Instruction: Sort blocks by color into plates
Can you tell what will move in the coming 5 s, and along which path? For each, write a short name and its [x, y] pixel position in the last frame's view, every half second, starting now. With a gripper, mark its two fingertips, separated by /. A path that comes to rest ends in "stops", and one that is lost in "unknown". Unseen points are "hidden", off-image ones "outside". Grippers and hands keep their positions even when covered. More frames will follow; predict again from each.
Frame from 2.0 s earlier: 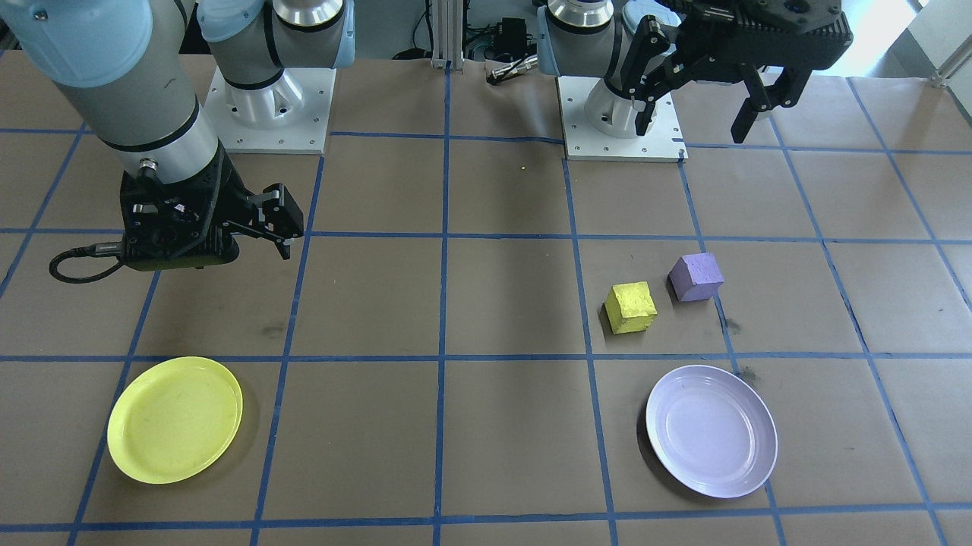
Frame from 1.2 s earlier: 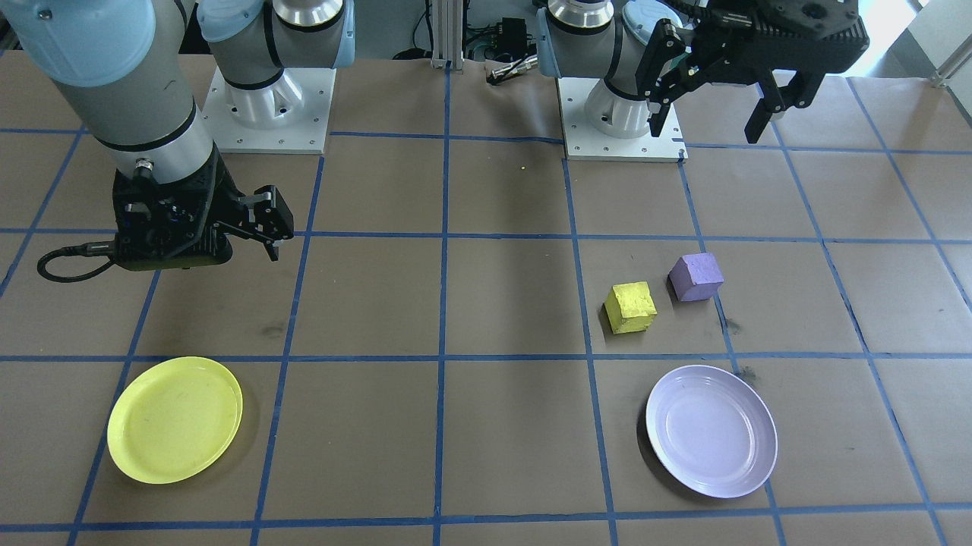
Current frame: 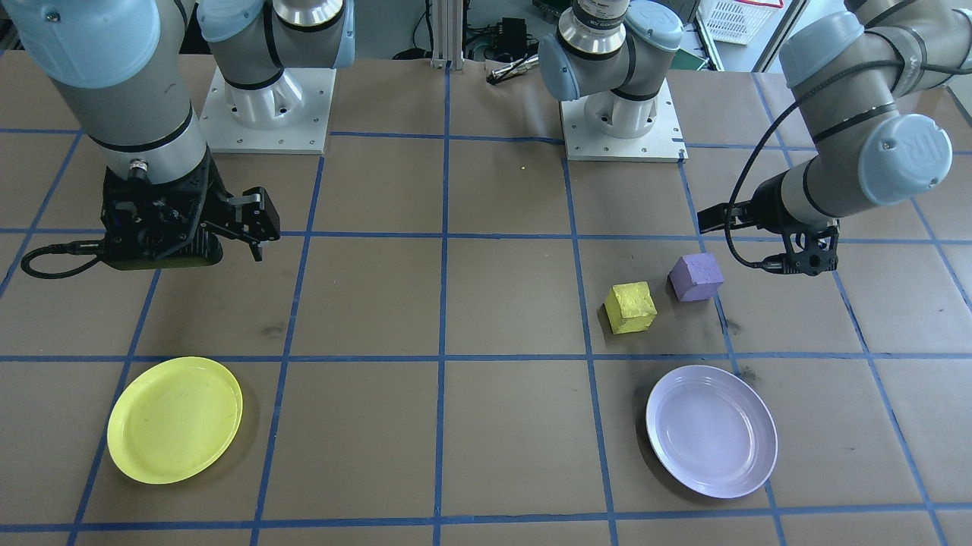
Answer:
purple block: [696, 276] [696, 276] [696, 276] [695, 276] [695, 278] [694, 279] [708, 279] [720, 313] [730, 378] [732, 413] [727, 425]
robot's left gripper: [758, 223]/[704, 228] [753, 241]/[702, 248] [744, 263]/[694, 269] [727, 270]/[680, 276] [707, 274]/[683, 276] [712, 284]/[690, 284] [722, 277]/[694, 275] [765, 309]/[734, 306] [777, 392]/[738, 387] [785, 412]/[729, 404] [796, 404]/[737, 398]

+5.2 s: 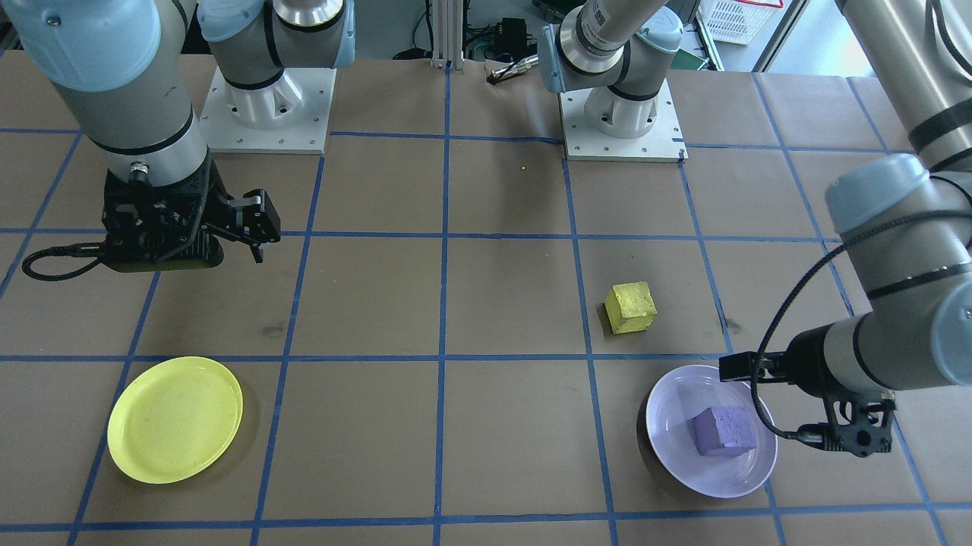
yellow block: [630, 306] [630, 306] [630, 306] [630, 306] [630, 306] [630, 306] [615, 304] [562, 294] [509, 284] [457, 280] [406, 277]
robot's left gripper: [787, 379]/[725, 377] [710, 357]/[654, 359] [702, 327]/[650, 331] [704, 326]/[650, 332] [693, 321]/[641, 329] [671, 301]/[622, 309] [643, 304]/[624, 307] [628, 307]/[608, 311] [531, 282]/[509, 285] [440, 258]/[416, 258] [416, 267]/[376, 267]

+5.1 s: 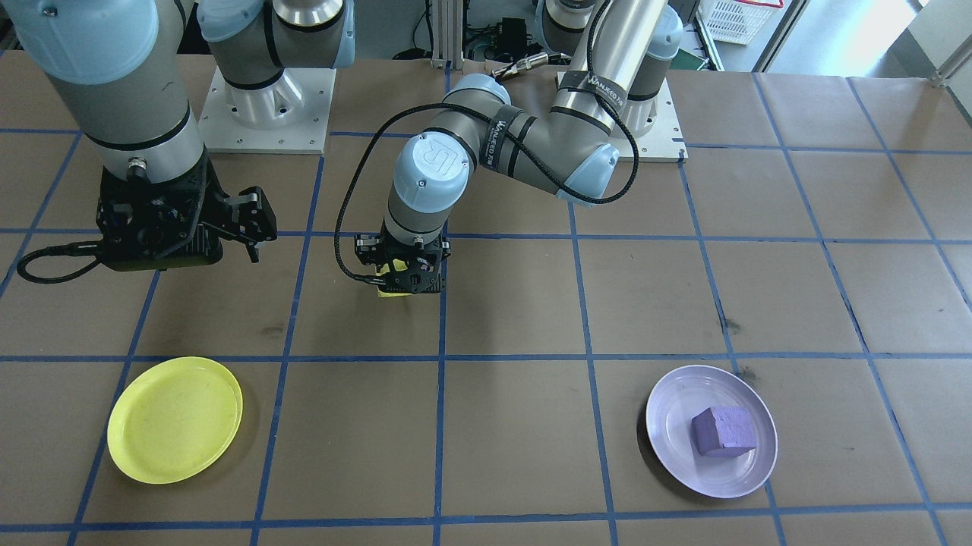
yellow block: [396, 276] [389, 288] stops
robot's left gripper: [417, 267]/[371, 266] [412, 269]/[357, 269] [473, 271]/[413, 263] [658, 270]/[590, 262] [762, 165]/[673, 159] [734, 196]/[640, 188] [690, 247]/[604, 235] [670, 228]/[589, 216] [711, 214]/[627, 211] [715, 208]/[631, 206] [706, 209]/[623, 205]
robot's right gripper: [253, 255]/[168, 262] [231, 257]/[143, 262] [231, 254]/[143, 259] [296, 246]/[221, 267] [393, 262]/[336, 295] [418, 261]/[374, 296] [418, 256]/[377, 290] [418, 260]/[379, 296] stops

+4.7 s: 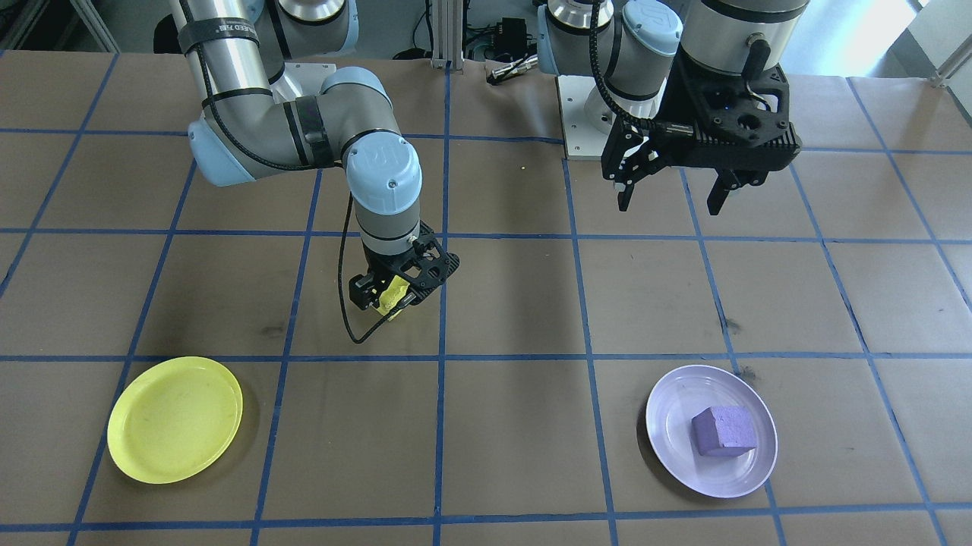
yellow block: [392, 294] [391, 293] [383, 297] [355, 313] [328, 329] [276, 357] [201, 395] [169, 420] [172, 432] stops
robot's right gripper: [416, 266]/[376, 302] [414, 261]/[375, 296] [408, 262]/[378, 292] [395, 288]/[395, 288] [370, 306]/[370, 306] [234, 351]/[234, 351] [166, 388]/[166, 388] [199, 391]/[131, 418] [190, 388]/[117, 415] [192, 323]/[113, 343] [193, 229]/[116, 225]

